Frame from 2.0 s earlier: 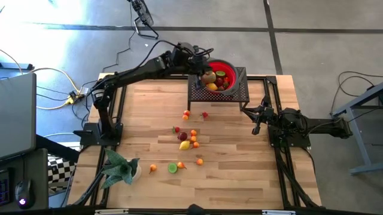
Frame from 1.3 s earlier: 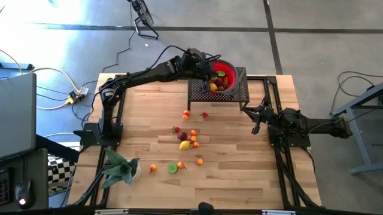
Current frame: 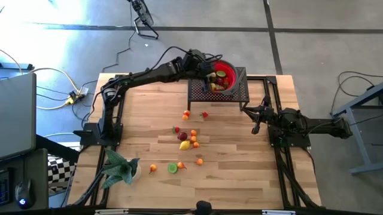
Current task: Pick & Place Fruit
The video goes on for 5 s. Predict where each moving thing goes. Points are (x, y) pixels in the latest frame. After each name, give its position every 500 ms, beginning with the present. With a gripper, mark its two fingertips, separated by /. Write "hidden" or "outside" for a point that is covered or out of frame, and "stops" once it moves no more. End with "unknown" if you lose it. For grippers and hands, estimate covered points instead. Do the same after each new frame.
robot's left gripper: (217, 71)/(218, 77) (211, 66)/(214, 72) (215, 78)/(216, 85) (205, 96)/(207, 104) (184, 103)/(185, 110) (179, 118)/(180, 124) stops

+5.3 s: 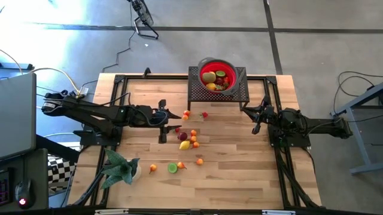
robot's left gripper: (182, 118)/(182, 125) (184, 121)/(184, 130) (185, 115)/(185, 129) (185, 108)/(186, 121) (185, 110)/(185, 123) (186, 121)/(185, 133) (183, 126)/(181, 137) stops

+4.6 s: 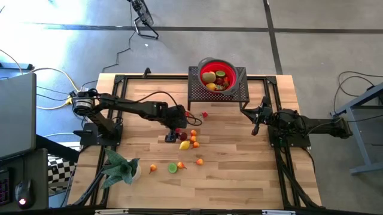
dark red plum: (183, 136) (183, 136) (183, 136) (181, 135) (178, 134) (178, 134) (177, 134) stops
robot's left gripper: (183, 124)/(181, 136) (183, 124)/(181, 136) (184, 127)/(183, 138) (183, 128)/(182, 139) (179, 129)/(178, 140) stops

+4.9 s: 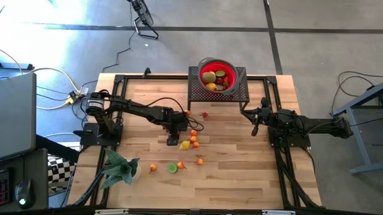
robot's left gripper: (179, 129)/(179, 138) (183, 129)/(182, 137) (179, 132)/(179, 140) (185, 129)/(186, 138) (181, 127)/(186, 133) (172, 127)/(180, 132) (167, 130)/(174, 135) (170, 130)/(177, 135) stops

